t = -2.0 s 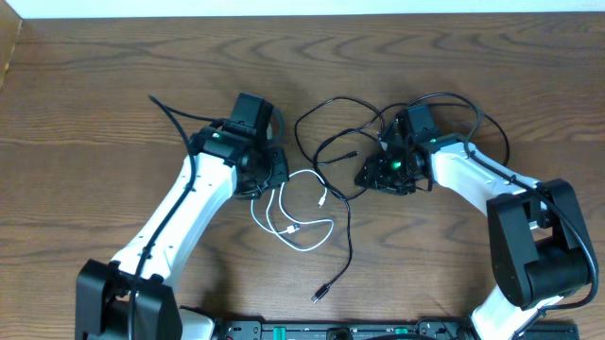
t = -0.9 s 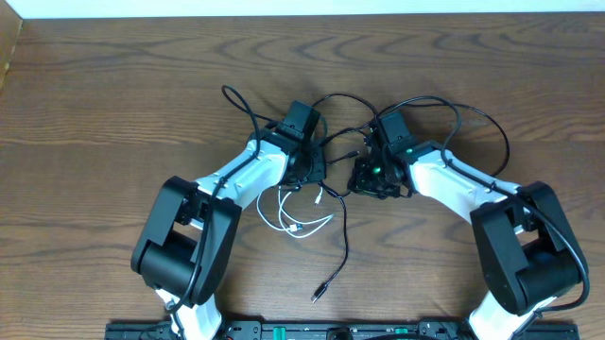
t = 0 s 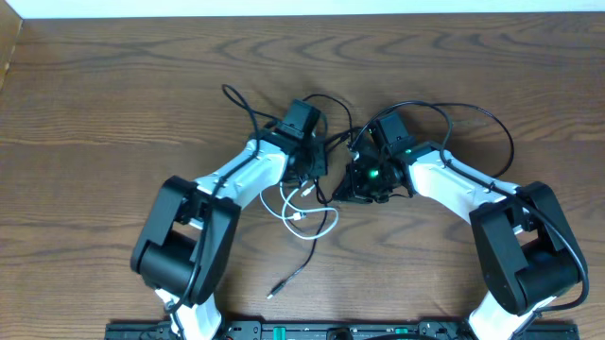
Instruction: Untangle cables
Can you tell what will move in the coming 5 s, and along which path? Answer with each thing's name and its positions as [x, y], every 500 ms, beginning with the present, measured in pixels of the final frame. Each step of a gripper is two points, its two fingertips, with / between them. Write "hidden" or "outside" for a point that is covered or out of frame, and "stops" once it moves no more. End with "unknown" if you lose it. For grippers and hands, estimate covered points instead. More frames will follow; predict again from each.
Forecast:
white cable: [300, 209] [312, 167] [315, 164] [313, 168] [306, 170] [313, 176] [324, 182] [339, 185] [353, 177] [364, 169] [400, 146]
black cable: [387, 171] [395, 159] [394, 159] [393, 160] stops
black cable: [323, 144] [333, 133] [333, 133] [333, 134] [334, 139] stops
robot's left gripper: [317, 169]/[319, 169] [325, 128]/[326, 128] [322, 132]/[324, 131] [324, 135]/[325, 134] [327, 133]/[329, 132] [329, 135]/[330, 134] [332, 140]/[333, 138] [344, 150]/[345, 149] [334, 153]/[343, 139] [285, 177]/[318, 155] [251, 160]/[291, 149]
robot's right gripper: [335, 197]/[335, 197] [343, 200]/[343, 200] [342, 181]/[360, 179] [338, 171]/[352, 162] [336, 170]/[336, 170] [354, 168]/[371, 162] [351, 178]/[359, 158] [321, 186]/[327, 169] [330, 173]/[330, 173] [356, 165]/[356, 165] [360, 153]/[360, 153]

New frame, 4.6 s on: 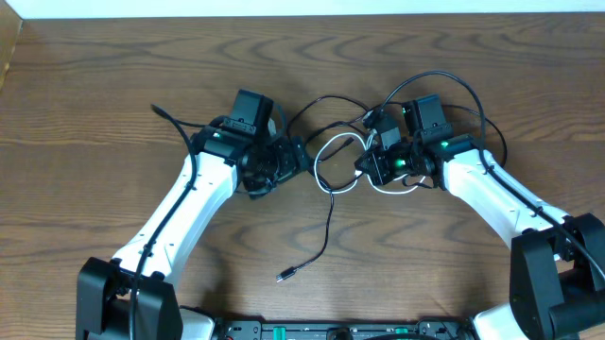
white cable: [367, 167] [408, 141] [452, 135] [498, 161] [508, 151] [498, 80] [544, 116] [482, 170] [449, 149] [468, 129] [453, 178]
black cable: [389, 166] [392, 164] [400, 161] [418, 159] [427, 157] [432, 156] [443, 153] [451, 154] [451, 154] [447, 158] [441, 171]
black cable: [335, 141] [336, 138] [341, 135] [351, 131] [358, 130] [364, 131] [377, 133] [384, 136] [384, 136] [375, 142] [374, 153]
robot's left gripper: [278, 182]/[314, 163] [248, 157]/[288, 147] [244, 165]/[285, 155] stops
robot's right gripper: [358, 164]/[358, 164] [373, 136]/[373, 136] [483, 114]/[483, 114] [529, 140]/[529, 140] [564, 157]/[564, 157] [511, 65]/[511, 65] [601, 95]/[601, 95] [496, 155]/[496, 155] [436, 137]/[436, 137] [455, 139]/[455, 139] [444, 162]/[444, 162]

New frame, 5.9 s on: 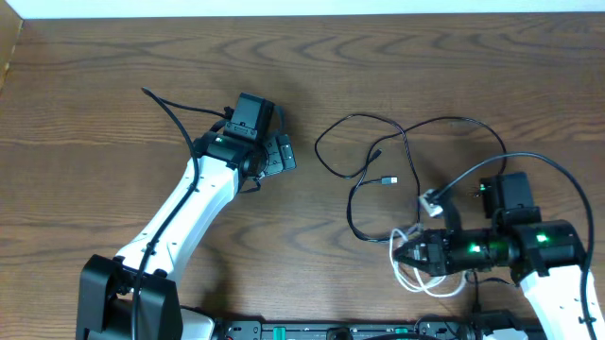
white cable: [425, 265] [436, 208] [447, 151] [499, 158] [550, 165] [566, 154] [594, 142] [596, 184] [587, 185] [581, 180] [579, 180]
robot's right gripper: [395, 254]/[395, 254] [369, 212]/[369, 212] [432, 143]/[432, 143] [537, 110]/[537, 110] [574, 127]/[574, 127] [576, 154]/[576, 154] outside [603, 156]/[603, 156] [553, 143]/[586, 173] [538, 125]/[575, 151] [509, 126]/[551, 144]

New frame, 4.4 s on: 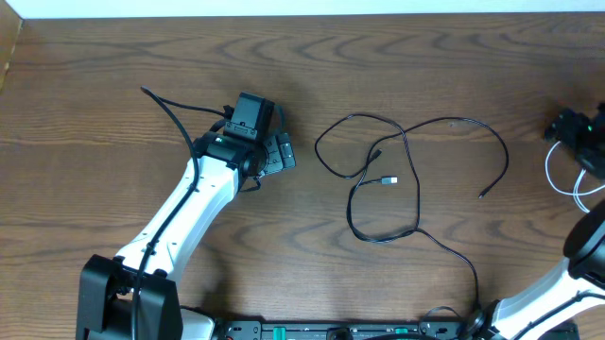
black cable: [429, 195] [429, 195] [429, 195] [423, 193] [405, 194] [374, 200] [349, 205] stops
black cable: [371, 174] [371, 174] [371, 174] [369, 174] [360, 177] [338, 184] [320, 192] stops
robot's left gripper: [242, 163]/[286, 153] [242, 163]/[286, 153] [242, 163]/[286, 153] [242, 163]/[286, 153] [242, 163]/[286, 153] [242, 164]/[286, 153] [245, 172]/[287, 162] [277, 201]/[317, 197] [301, 213]/[333, 215] [333, 225]/[361, 229] [371, 232]/[373, 232]
robot's right gripper: [547, 133]/[583, 162] [513, 124]/[555, 143] [484, 132]/[526, 145] [470, 141]/[508, 151] [452, 144]/[452, 144] [406, 151]/[406, 151] [377, 156]/[377, 156] [380, 171]/[391, 169] [400, 174]/[416, 173] [418, 171]/[436, 171] [431, 170]/[436, 170]

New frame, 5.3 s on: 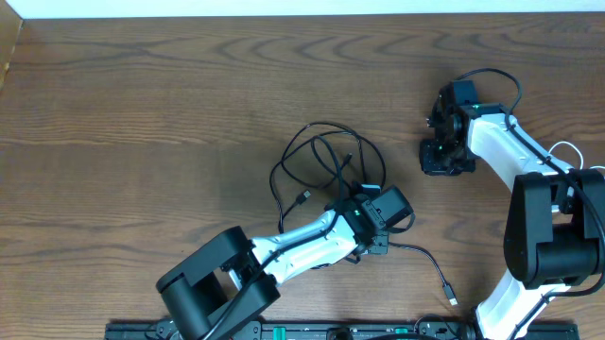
black cable: [349, 205] [332, 190] [315, 175] [304, 167] [293, 158] [290, 161] [292, 164] [294, 164] [294, 164] [293, 164] [302, 163]
black cable: [320, 192] [299, 178] [278, 164] [268, 160] [258, 157] [260, 156] [269, 157] [269, 157] [269, 157] [270, 157] [270, 151]
robot's left gripper: [361, 238]/[376, 240] [357, 225]/[360, 225] [319, 190]/[320, 190] [294, 172]/[295, 171] [291, 161]/[292, 160] [297, 163]/[298, 162] [306, 164]/[307, 164] [307, 164]/[307, 163] [306, 163]/[307, 163] [306, 163]/[307, 163] [302, 164]/[303, 163]
robot's right gripper: [431, 170]/[436, 170] [413, 166]/[431, 167] [369, 167]/[407, 164] [344, 167]/[381, 162] [333, 171]/[366, 176] [320, 178]/[351, 194] [311, 157]/[332, 187] [322, 172]/[330, 177] [319, 187]/[328, 186] [326, 189]/[327, 188] [362, 188]/[362, 188]

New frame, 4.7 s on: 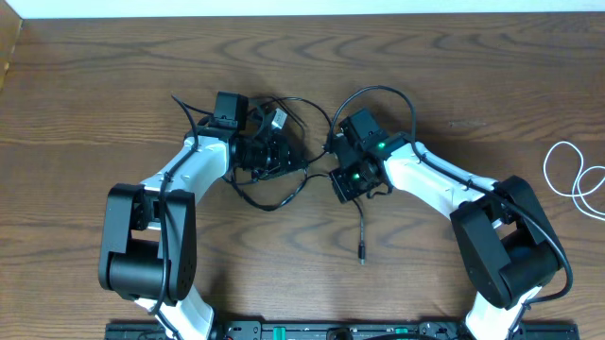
black cable: [295, 165] [307, 161] [334, 154] [313, 158] [305, 160] [304, 159] [306, 159] [310, 158] [332, 144] [347, 137] [378, 129]
black cable: [270, 156] [269, 147] [305, 144] [285, 152] [274, 156] [270, 158] [269, 154] [272, 158] [270, 165] [268, 190] [274, 200]
robot's left gripper: [306, 163]/[307, 163] [296, 164]/[297, 163] [264, 168]/[266, 167] [276, 172]/[293, 161] [297, 168]/[318, 155] [301, 175]/[324, 166] [308, 167]/[309, 166] [313, 157]/[314, 156] [257, 177]/[258, 177] [230, 208]/[232, 207] [198, 231]/[199, 230]
robot's right gripper: [340, 190]/[340, 190] [372, 182]/[372, 182] [400, 164]/[400, 164] [354, 187]/[354, 187] [333, 193]/[333, 193] [331, 194]/[331, 194] [333, 195]/[333, 195] [347, 190]/[347, 190] [371, 182]/[371, 182] [364, 182]/[364, 182] [404, 173]/[404, 173]

